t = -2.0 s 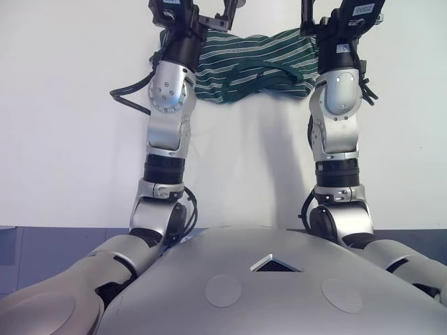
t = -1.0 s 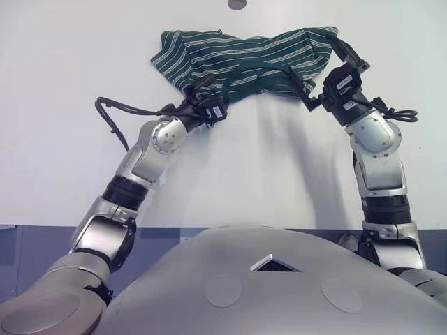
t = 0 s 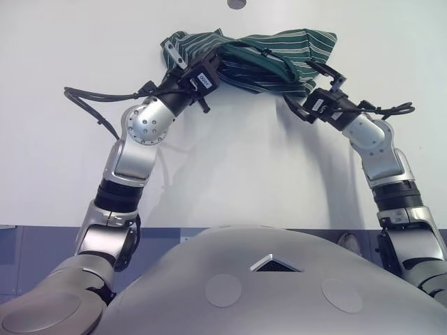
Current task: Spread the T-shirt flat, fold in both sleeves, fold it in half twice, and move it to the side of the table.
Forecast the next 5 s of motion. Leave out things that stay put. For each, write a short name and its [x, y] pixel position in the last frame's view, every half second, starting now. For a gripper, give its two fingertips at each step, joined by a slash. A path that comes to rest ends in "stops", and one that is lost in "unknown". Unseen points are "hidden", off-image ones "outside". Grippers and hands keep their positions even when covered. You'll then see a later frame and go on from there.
green striped T-shirt: [249, 61] [250, 59] [253, 59] [256, 145] [250, 73] [248, 35] [257, 102] [256, 38] [237, 54] [252, 129] [252, 138]
left gripper: [218, 50]/[221, 54] [221, 39]/[224, 43] [218, 33]/[221, 38] [198, 205]/[196, 211] outside outside [209, 167]/[207, 172] outside outside [203, 167]/[206, 177] [210, 98]/[223, 118]
right gripper: [306, 61]/[284, 96] [307, 54]/[296, 77] [307, 50]/[304, 55] [330, 200]/[331, 206] outside outside [326, 149]/[327, 155] [333, 2]/[335, 8] [298, 82]/[299, 87] [316, 175]/[317, 185] [319, 133]/[320, 154]

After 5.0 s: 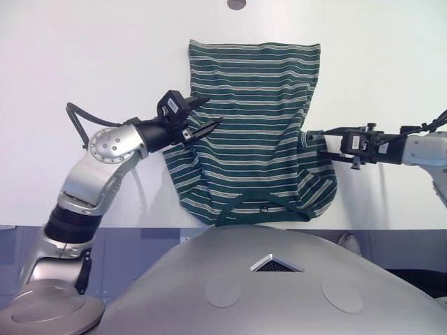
green striped T-shirt: [252, 138] [289, 138] [289, 138] [276, 110] [276, 105] [244, 74] [249, 76] [251, 79] [250, 84] [256, 96] [257, 104]
left gripper: [210, 98]/[223, 118] [198, 62]/[221, 77] [183, 50]/[207, 66] [244, 19]/[263, 45] [230, 74]/[244, 94] [198, 8]/[211, 31] [200, 61]/[212, 84] [207, 100]/[215, 123] [219, 119]/[223, 141] [214, 126]/[218, 149] [191, 128]/[193, 142]
right gripper: [319, 133]/[320, 154] [381, 177]/[384, 198] [349, 73]/[339, 97] [278, 61]/[272, 78] [323, 6]/[309, 33] [338, 74]/[333, 82] [317, 106]/[312, 121] [302, 121]/[296, 140] [295, 110]/[288, 131] [304, 129]/[300, 149] [313, 101]/[302, 118]

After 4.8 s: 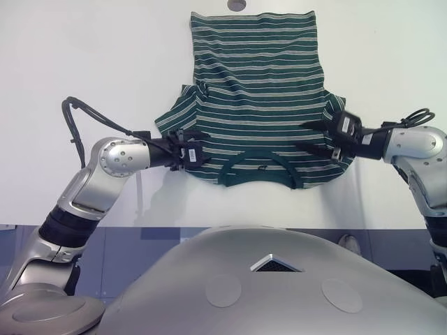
left gripper: [211, 135]/[212, 158] [160, 117]/[165, 119] [162, 116]/[167, 118] [161, 117]/[165, 119] [196, 118]/[200, 121] [226, 103]/[232, 107] [226, 35]/[243, 44] [211, 33]/[230, 39] [196, 31]/[217, 33] [203, 30]/[223, 33] [216, 70]/[237, 89]
right gripper: [300, 125]/[293, 144] [332, 64]/[315, 78] [329, 68]/[312, 83] [327, 66]/[309, 80] [325, 73]/[306, 85] [337, 77]/[316, 87] [385, 78]/[362, 82] [370, 98]/[357, 101] [356, 119]/[351, 119] [318, 133]/[314, 138] [359, 54]/[342, 77]

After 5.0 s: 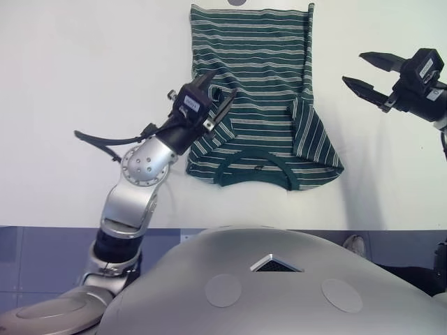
green striped T-shirt: [257, 103] [257, 103] [257, 103] [257, 103] [254, 132] [247, 136] [244, 131] [242, 127] stops
left gripper: [216, 70]/[237, 89] [212, 97]/[226, 113] [208, 125]/[214, 137] [205, 153]/[203, 161] [181, 191]/[178, 198] [187, 129]/[185, 134] outside outside outside outside outside
right gripper: [359, 54]/[342, 77] [347, 89]/[337, 106] [336, 124]/[332, 135] [324, 158]/[326, 163] [343, 194]/[346, 199] [336, 139]/[338, 146] [305, 90]/[301, 103] [270, 49]/[259, 70] [205, 126]/[209, 157] [215, 143]/[223, 180] [186, 115]/[183, 147]

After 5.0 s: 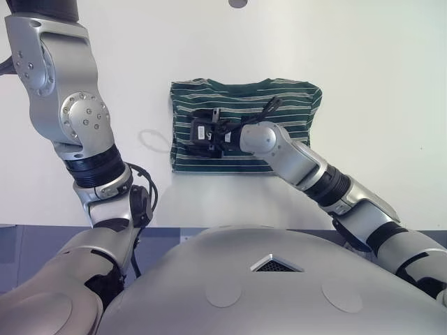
green striped T-shirt: [242, 126] [278, 148] [288, 151] [274, 103] [264, 73] [263, 70] [265, 73] [265, 74] [266, 97] [266, 125] [267, 147]
left gripper: outside outside [291, 110]/[285, 135] [262, 76]/[270, 97] [236, 37]/[252, 57] [216, 44]/[219, 69] [237, 100]/[222, 123] [243, 104]/[231, 123] [236, 130]/[228, 143] [227, 161]/[223, 170] [227, 172]/[224, 177]
right gripper: [186, 115]/[183, 147] [265, 174]/[281, 198] [344, 103]/[360, 142] [363, 39]/[348, 84] [367, 11]/[340, 60] [339, 46]/[333, 89] [310, 72]/[315, 107] [302, 89]/[308, 116] [306, 124]/[312, 144] [313, 163]/[317, 176] [320, 185]/[323, 193]

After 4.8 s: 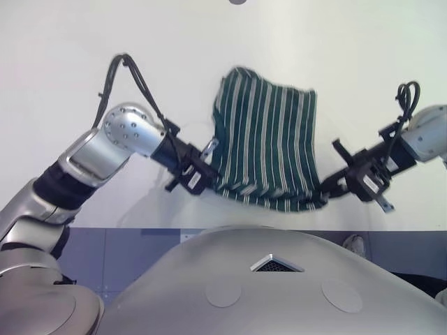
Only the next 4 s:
green striped T-shirt: [267, 142] [267, 153] [266, 155] [266, 140] [268, 129] [207, 86] [124, 46] [94, 50] [97, 52]
left gripper: [222, 180]/[219, 186] [234, 160]/[232, 165] [242, 138]/[240, 143] [232, 82]/[240, 96] [246, 65]/[257, 103] [201, 68]/[211, 97] [126, 24]/[145, 35] outside outside
right gripper: [318, 187]/[321, 195] [323, 183]/[326, 190] [321, 165]/[323, 171] [319, 121]/[314, 128] [380, 70]/[366, 66] [434, 34]/[418, 21] [438, 20]/[420, 6] outside outside

